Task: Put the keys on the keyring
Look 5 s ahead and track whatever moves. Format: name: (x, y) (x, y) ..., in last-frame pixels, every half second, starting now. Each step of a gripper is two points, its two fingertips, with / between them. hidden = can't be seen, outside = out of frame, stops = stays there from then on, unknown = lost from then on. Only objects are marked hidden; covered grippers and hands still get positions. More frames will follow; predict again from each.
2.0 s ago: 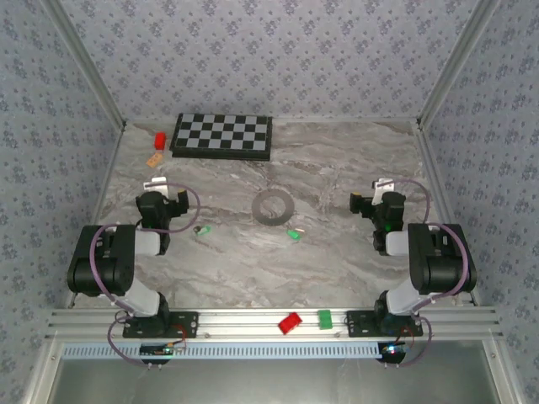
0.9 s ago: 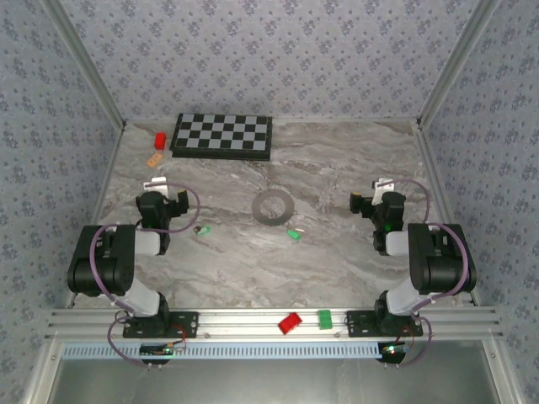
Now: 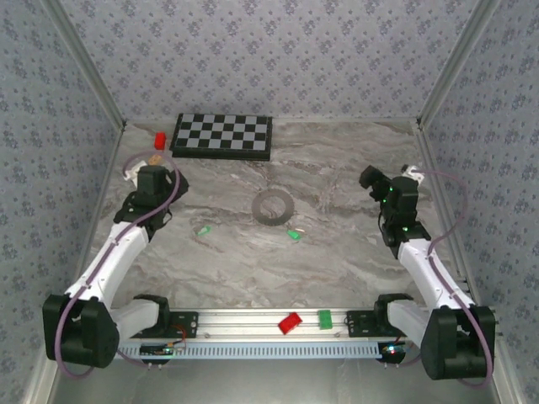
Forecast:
large gray metal keyring: (273, 207) (273, 207) (273, 207) (273, 207) (273, 207) (273, 207) (272, 211) (278, 209) (293, 195) (298, 189) (297, 184)
key with green tag: (295, 233) (295, 233) (295, 233) (295, 233) (294, 232) (292, 231) (291, 230) (291, 229) hidden (298, 179) hidden
robot's left gripper: (148, 197)/(174, 179) (181, 212)/(208, 203) (208, 210)/(234, 206) (224, 205)/(250, 204) (225, 205)/(251, 205) (224, 204)/(251, 204) (225, 205)/(251, 204) (225, 202)/(251, 201) (223, 182)/(250, 181) (233, 163)/(258, 167) (250, 156)/(268, 164)
robot's right gripper: (372, 170)/(396, 186) (314, 176)/(340, 180) (296, 195)/(309, 195) (294, 214)/(301, 216) (295, 212)/(299, 215) (294, 212)/(298, 214) (294, 212)/(297, 214) (296, 208)/(296, 208) (302, 182)/(302, 182) (303, 170)/(303, 170) (296, 168)/(296, 168)

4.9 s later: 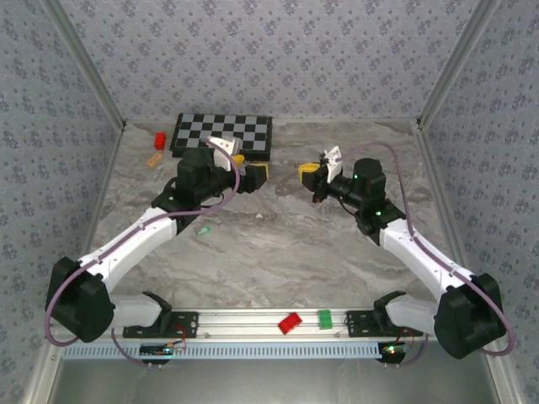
large gray metal keyring: (298, 184) (292, 185) (287, 185) (282, 188) (283, 187) (279, 183) (279, 178) (282, 187) stops
robot's left gripper: (243, 158)/(266, 165) (264, 159)/(275, 166) (274, 164)/(280, 169) (280, 168)/(282, 170) (282, 167)/(282, 167) (274, 166)/(274, 166) (271, 166)/(271, 166) (274, 176)/(274, 176) (275, 173)/(275, 173) stops
robot's right gripper: (299, 169)/(299, 169) (290, 172)/(290, 172) (286, 171)/(286, 171) (285, 171)/(285, 171) (288, 171)/(292, 163) (303, 165)/(311, 160) (300, 171)/(306, 167) (291, 177)/(295, 174) (283, 184)/(286, 182) (284, 180)/(286, 177) (284, 171)/(286, 169)

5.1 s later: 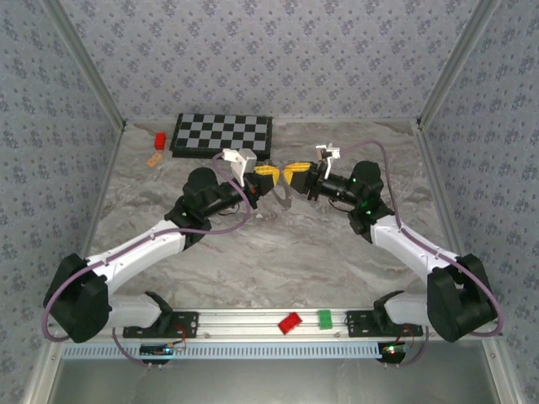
large gray metal keyring: (281, 185) (282, 189) (283, 193) (280, 201) (274, 203) (273, 198) (277, 194) (280, 190) (282, 183) (283, 185) (282, 191)
robot's left gripper: (278, 170)/(278, 170) (279, 171)/(279, 172) (278, 172)/(280, 173) (265, 168)/(270, 172) (268, 177)/(272, 181) (275, 182)/(277, 185) (277, 183)/(277, 183) (281, 175)/(281, 175) (281, 166)/(282, 166) (282, 165)/(282, 165) (280, 167)/(283, 171)
robot's right gripper: (284, 172)/(286, 169) (283, 172)/(284, 170) (283, 173)/(283, 173) (283, 182)/(283, 182) (281, 184)/(281, 184) (279, 188)/(279, 188) (280, 187)/(281, 183) (299, 173)/(301, 171) (295, 165)/(296, 163) (287, 168)/(287, 167) (286, 171)/(286, 171)

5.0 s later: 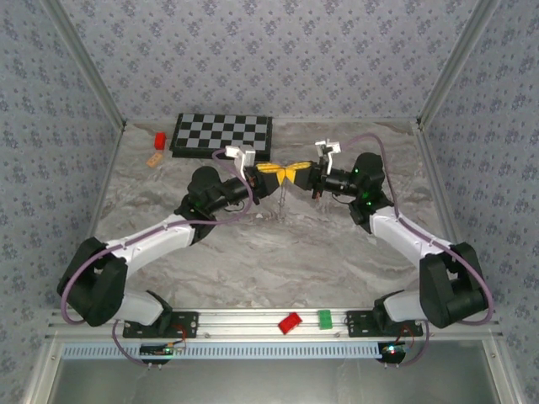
large gray metal keyring: (282, 190) (283, 198) (282, 208) (282, 210) (282, 204) (280, 193) (279, 182) (285, 183) (287, 178) (285, 179) (280, 185)
robot's left gripper: (280, 167)/(283, 170) (276, 172)/(280, 177) (278, 183)/(280, 186) (278, 185)/(280, 188) (280, 185)/(280, 185) (281, 172)/(281, 172) (280, 158)/(280, 158) stops
robot's right gripper: (286, 171)/(286, 171) (284, 179)/(284, 179) (282, 189)/(282, 189) (282, 190)/(282, 190) (281, 190)/(283, 184) (299, 174)/(302, 171) (287, 171)/(288, 168) (287, 164)/(288, 162) (288, 159)/(289, 157) (286, 160)/(286, 159) (285, 160)/(285, 160)

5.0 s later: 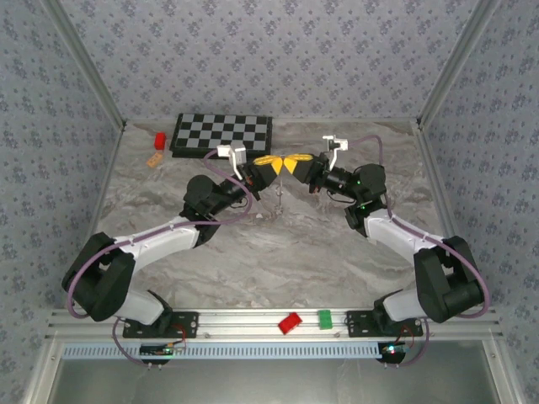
large gray metal keyring: (280, 184) (279, 191) (271, 200) (269, 206) (272, 210) (278, 205) (284, 199) (287, 195) (287, 193) (289, 199) (290, 197)
key with green tag: hidden (272, 177) (272, 185) (277, 194) (273, 198) hidden hidden hidden hidden hidden hidden
robot's left gripper: (280, 158)/(280, 158) (268, 160)/(272, 164) (265, 178)/(269, 181) (269, 185)/(271, 189) (272, 189)/(273, 192) (274, 191)/(274, 191) (282, 185)/(282, 185) (285, 172)/(285, 172) (286, 173)/(286, 173) (287, 175)/(287, 175) (288, 178)/(288, 178)
robot's right gripper: (285, 160)/(285, 160) (283, 169)/(283, 169) (277, 184)/(277, 184) (278, 190)/(278, 190) (276, 192)/(276, 192) (277, 191)/(277, 191) (297, 179)/(300, 176) (296, 168)/(297, 165) (295, 167)/(296, 164) (291, 176)/(292, 173) (290, 180)/(291, 177)

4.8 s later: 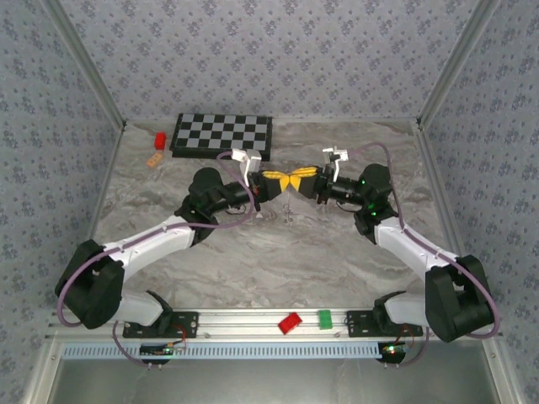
robot's left gripper: (288, 177)/(288, 177) (289, 179)/(289, 179) (288, 178)/(289, 181) (276, 167)/(280, 172) (280, 173)/(285, 178) (282, 175)/(285, 179) stops

